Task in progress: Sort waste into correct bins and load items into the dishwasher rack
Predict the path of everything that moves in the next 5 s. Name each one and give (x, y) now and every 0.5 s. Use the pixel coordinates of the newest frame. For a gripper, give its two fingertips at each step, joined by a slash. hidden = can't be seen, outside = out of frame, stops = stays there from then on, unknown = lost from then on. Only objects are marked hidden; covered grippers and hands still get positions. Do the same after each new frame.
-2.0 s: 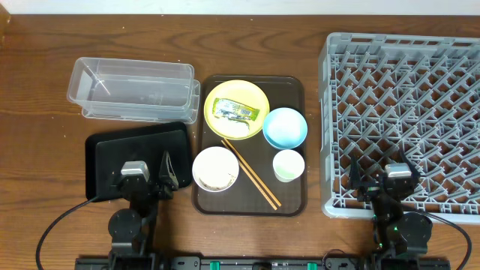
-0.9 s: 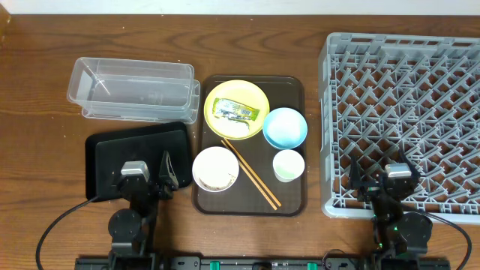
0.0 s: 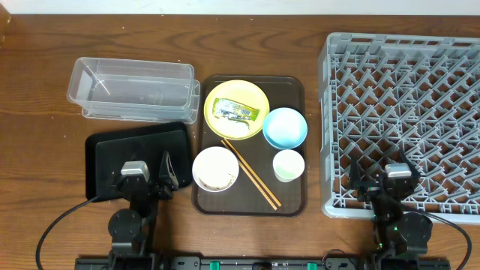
robot's left gripper: (136, 155)/(165, 153) (129, 156)/(159, 152) (129, 157)/(157, 151) (130, 160)/(158, 153) (143, 154)/(172, 146) (154, 134)/(182, 128) (190, 102)/(216, 101) (213, 119)/(236, 110) (225, 123)/(246, 114) (230, 126)/(242, 121) (233, 129)/(234, 128)
robot's right gripper: (353, 154)/(396, 151) (353, 154)/(396, 151) (353, 154)/(396, 151) (355, 153)/(398, 151) (361, 143)/(404, 143) (357, 141)/(399, 142) stops

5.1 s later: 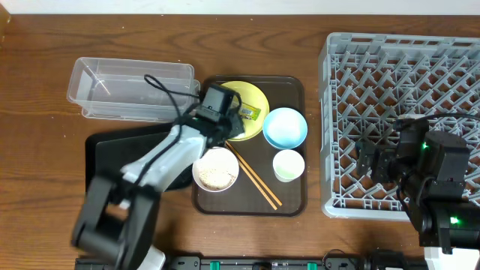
green snack wrapper: (237, 109) (237, 109) (237, 109) (237, 109) (237, 109) (236, 110) (236, 110) (210, 102) (175, 92) (165, 92) (165, 92)
robot's left gripper: (233, 123)/(233, 122) (172, 83)/(175, 80) (184, 88)/(197, 80) (234, 120)/(246, 107) (241, 122)/(251, 109) (239, 120)/(248, 108) (244, 114)/(244, 114) (235, 95)/(236, 94) (168, 82)/(174, 78) (167, 101)/(180, 94) (223, 154)/(238, 154)

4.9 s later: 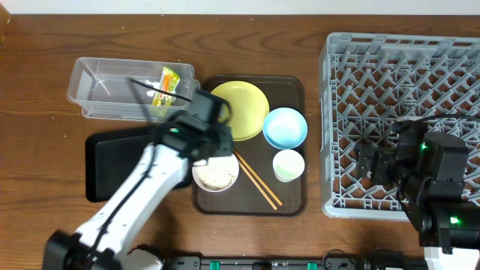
white bowl: (215, 170) (215, 170) (215, 170) (209, 166) (183, 163) (162, 160) (163, 154) (166, 144) (162, 138) stops
rice: (216, 175) (216, 175) (215, 175) (210, 171) (184, 168) (162, 165) (157, 162) stops
robot's left gripper: (215, 145)/(230, 144) (234, 174)/(243, 175) (237, 175)/(238, 176) (235, 166)/(236, 166) (195, 155)/(196, 155) (181, 152)/(182, 152) (175, 144)/(176, 144) (164, 132)/(164, 131) (152, 123)/(152, 122) (150, 123)/(150, 122) (149, 121)/(149, 120)

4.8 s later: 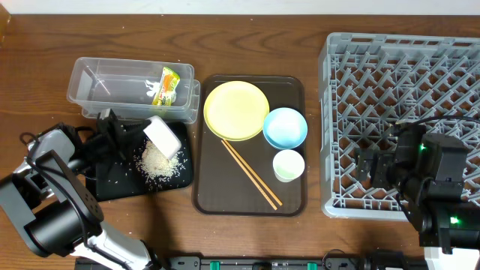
white bowl: (162, 137) (160, 135) (158, 132) (176, 133) (194, 147) (204, 166) (216, 168) (222, 171) stops
white cup: (288, 166) (288, 166) (288, 166) (288, 166) (288, 166) (288, 166) (288, 166) (288, 166) (288, 166) (285, 172) (287, 148)
robot's left gripper: (150, 123)/(150, 122) (149, 122)/(149, 121) (148, 120)/(147, 119) (164, 117)/(164, 116) (216, 153)/(217, 153) (223, 171)/(224, 171) (238, 176)/(239, 176) (231, 172)/(245, 176) (254, 148)/(272, 154) (272, 169)/(278, 171) (259, 144)/(259, 144)

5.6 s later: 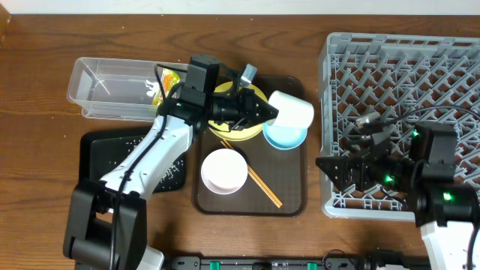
white cup: (290, 111) (298, 123) (305, 127) (307, 127) (330, 133) (366, 144) (403, 155) (401, 165) (391, 173) stops
robot's left gripper: (279, 114)/(279, 114) (287, 126)/(287, 126) (294, 133)/(294, 132) (297, 131)/(297, 131) (277, 135)/(287, 130) (205, 123)/(221, 119) (191, 126)/(207, 122) (190, 126)/(207, 122) (188, 133)/(206, 128) (174, 150)/(195, 144) (169, 154)/(191, 148)
robot's right gripper: (317, 160)/(343, 145) (307, 146)/(317, 118) (308, 145)/(314, 121) (309, 141)/(313, 124) (312, 131)/(322, 119) (359, 128)/(381, 126) (404, 154)/(429, 162) (396, 166)/(419, 174) (380, 153)/(419, 168) (351, 108)/(387, 111) (290, 122)/(318, 115)

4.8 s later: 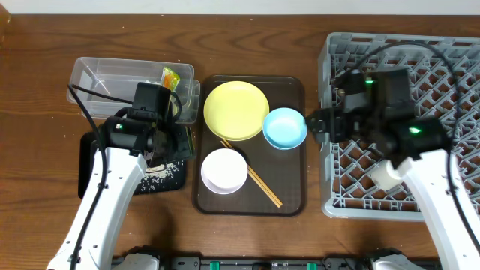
light blue bowl: (285, 128) (285, 128) (284, 128) (283, 120) (316, 81) (374, 41) (380, 39) (372, 45) (365, 51) hidden hidden
robot's left gripper: (169, 153)/(191, 148) (169, 154)/(191, 148) (169, 153)/(191, 148) (169, 153)/(191, 147) (169, 152)/(191, 147) (169, 151)/(191, 146) (169, 151)/(191, 146) (169, 151)/(191, 146) (169, 151)/(191, 146) (169, 152)/(191, 146) (147, 164)/(170, 156)
robot's right gripper: (305, 121)/(337, 114) (284, 116)/(309, 111) (293, 123)/(306, 120) (300, 119)/(300, 119) (342, 73)/(342, 73) (408, 35)/(408, 35) (404, 35)/(404, 35) (393, 43)/(393, 43) (378, 55)/(378, 55) (349, 76)/(373, 72) (304, 100)/(330, 92)

